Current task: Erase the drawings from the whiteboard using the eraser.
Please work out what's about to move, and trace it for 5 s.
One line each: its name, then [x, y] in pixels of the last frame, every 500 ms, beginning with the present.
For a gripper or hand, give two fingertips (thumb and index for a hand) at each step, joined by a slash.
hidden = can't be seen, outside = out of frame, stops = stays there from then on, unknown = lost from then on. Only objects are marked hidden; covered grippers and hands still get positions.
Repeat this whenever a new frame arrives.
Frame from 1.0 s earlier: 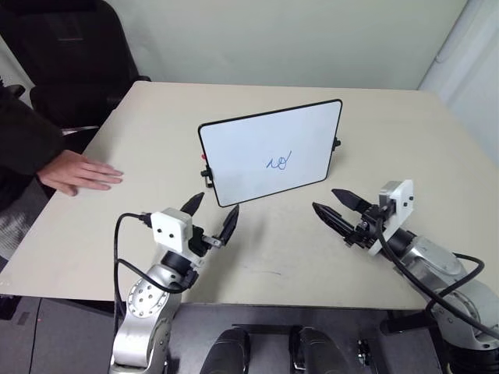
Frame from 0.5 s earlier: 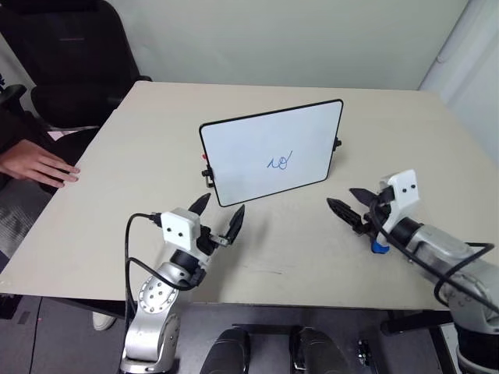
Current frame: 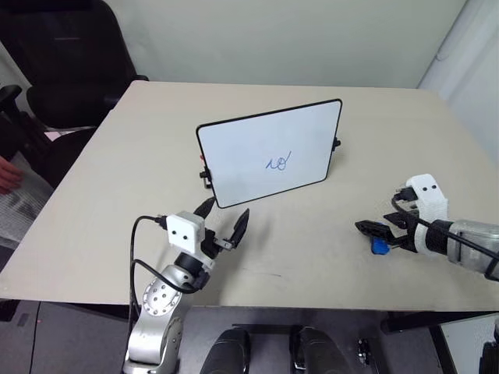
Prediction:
blue whiteboard eraser: [378, 239] [378, 238] [376, 237] [360, 231] [313, 176] [288, 164] [263, 172] [256, 173] [263, 164] [264, 165] [255, 176]
left gripper: [215, 196]/[249, 208] [219, 199]/[252, 210] [217, 200]/[250, 213] [216, 201]/[249, 213] [212, 196]/[246, 208] [207, 196]/[241, 207] [204, 197]/[239, 208] stops
right gripper: [355, 224]/[383, 217] [363, 234]/[392, 231] [364, 240]/[383, 237] [353, 235]/[369, 233] [306, 182]/[320, 178] [281, 168]/[294, 161] [258, 176]/[269, 168] [250, 176]/[261, 168] [257, 168]/[268, 160] [258, 169]/[269, 161] [250, 179]/[261, 171]
human hand: [8, 192]/[20, 185] [0, 186]/[7, 182] [0, 182]/[5, 176] outside outside outside outside outside outside [7, 130]/[13, 132] [2, 129]/[8, 130]

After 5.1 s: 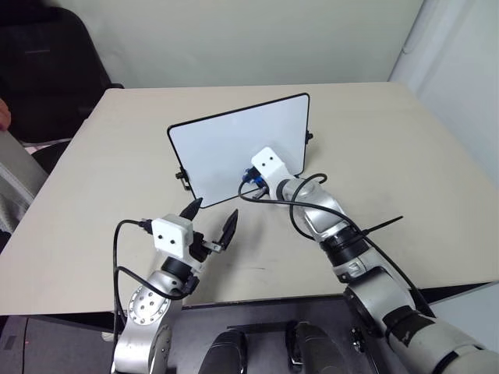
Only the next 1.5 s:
blue whiteboard eraser: [253, 178] [279, 187] [308, 203] [338, 218]
left gripper: [203, 197]/[237, 209] [206, 197]/[240, 208] [210, 196]/[244, 208] [214, 196]/[247, 207]
right gripper: [248, 182]/[259, 173] [273, 192]/[286, 183] [302, 208]/[317, 200] [331, 225]/[348, 217]
human hand: [2, 129]/[7, 129] [1, 124]/[8, 122] [2, 119]/[10, 115] [4, 113]/[13, 108]

